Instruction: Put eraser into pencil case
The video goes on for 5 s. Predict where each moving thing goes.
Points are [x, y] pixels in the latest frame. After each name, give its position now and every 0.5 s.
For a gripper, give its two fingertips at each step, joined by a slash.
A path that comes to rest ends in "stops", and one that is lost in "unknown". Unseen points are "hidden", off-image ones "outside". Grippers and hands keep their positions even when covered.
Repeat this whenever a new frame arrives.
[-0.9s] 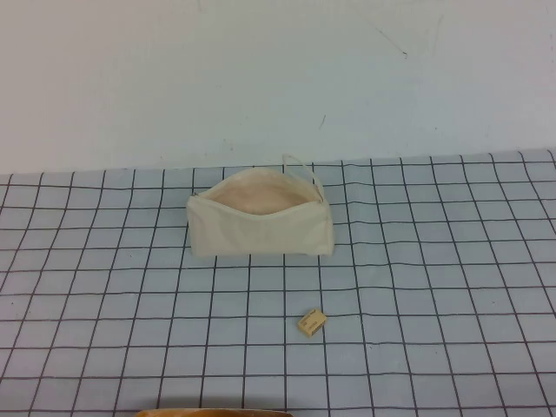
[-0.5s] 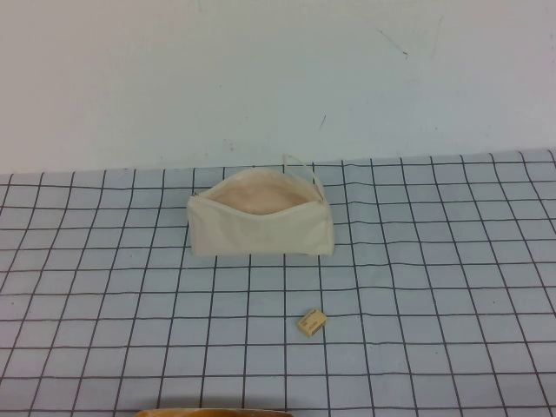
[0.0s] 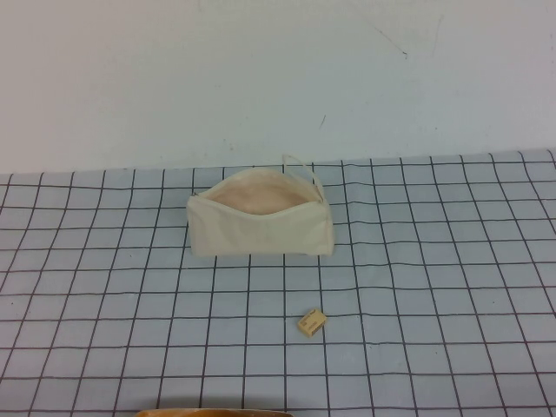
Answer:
robot's right gripper: outside outside outside outside [440, 307]/[440, 307] [317, 319]/[332, 296] [302, 320]/[322, 295] [298, 330]/[318, 308] [288, 288]/[302, 272] [243, 167]/[260, 150] [258, 170]/[268, 160]

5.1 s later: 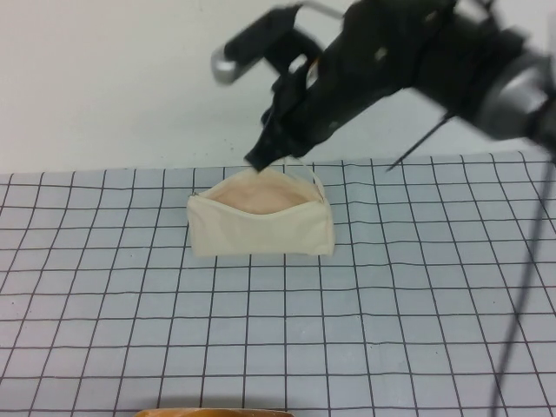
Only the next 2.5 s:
robot's right gripper: [269, 145]/[273, 141] [397, 146]/[397, 146] outside outside outside outside

